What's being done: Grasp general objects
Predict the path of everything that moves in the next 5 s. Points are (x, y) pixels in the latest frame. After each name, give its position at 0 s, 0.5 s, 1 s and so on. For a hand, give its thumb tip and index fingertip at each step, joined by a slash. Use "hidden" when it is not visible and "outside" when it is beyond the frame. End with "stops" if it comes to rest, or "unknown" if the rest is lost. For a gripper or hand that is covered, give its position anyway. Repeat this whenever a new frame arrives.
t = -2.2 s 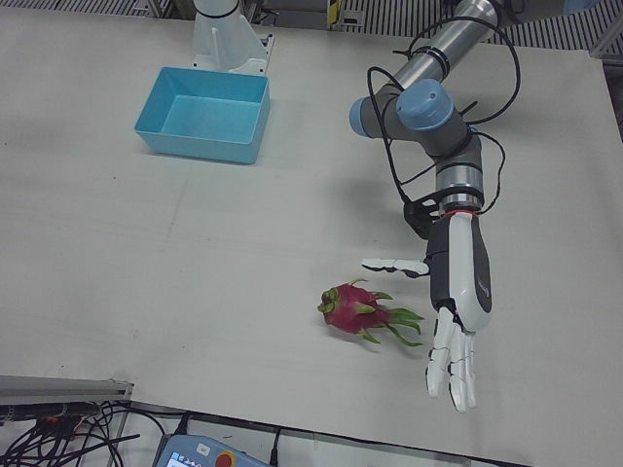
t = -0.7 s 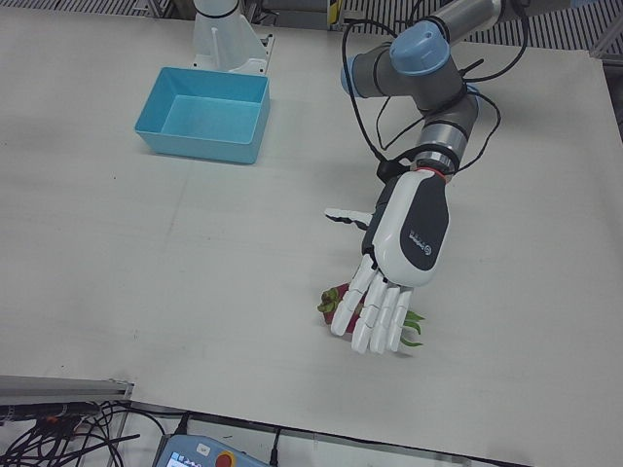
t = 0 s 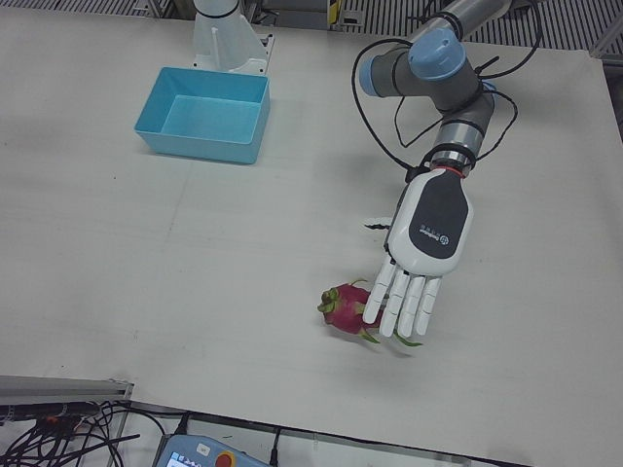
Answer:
white five-fingered robot hand: (366, 225)/(369, 320) (352, 244)/(340, 331) (347, 257)/(332, 340) (351, 266)/(342, 348) (355, 274)/(352, 356) (354, 274)/(353, 356) (353, 273)/(353, 354) (351, 272)/(353, 352) (346, 271)/(352, 345) (341, 269)/(351, 339) (337, 269)/(352, 334)

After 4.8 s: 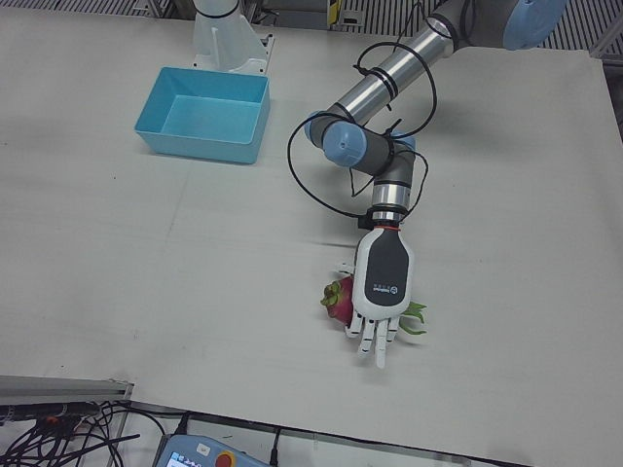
pink dragon fruit: (364, 306) (366, 304) (367, 303) (366, 300) (365, 297) (340, 278) (300, 249) (263, 226) (247, 184) (231, 142) (211, 103)
white five-fingered robot hand: (338, 269)/(350, 335) (335, 270)/(355, 334) (332, 270)/(358, 333) (328, 269)/(357, 331) (324, 267)/(357, 329) (300, 244)/(331, 311) (264, 208)/(286, 283) (246, 178)/(235, 255) (247, 135)/(216, 202) (244, 94)/(197, 151) (232, 58)/(175, 107)

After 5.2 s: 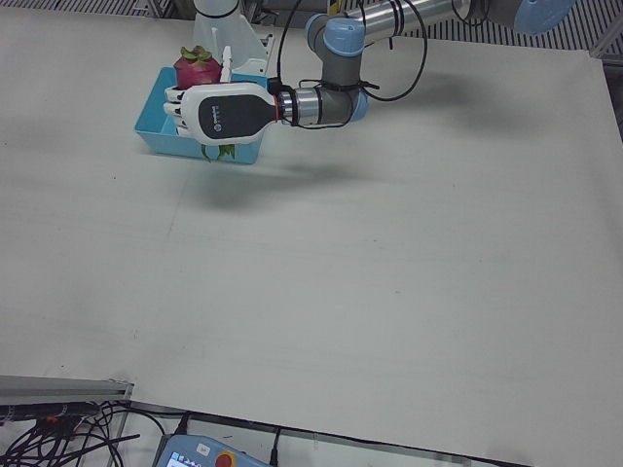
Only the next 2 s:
pink dragon fruit: (204, 91) (203, 99) (201, 107) (200, 115) (202, 115)
white five-fingered robot hand: (228, 48)/(168, 93) (228, 48)/(166, 84) (228, 48)/(163, 76) (229, 49)/(161, 68) (232, 58)/(166, 74)

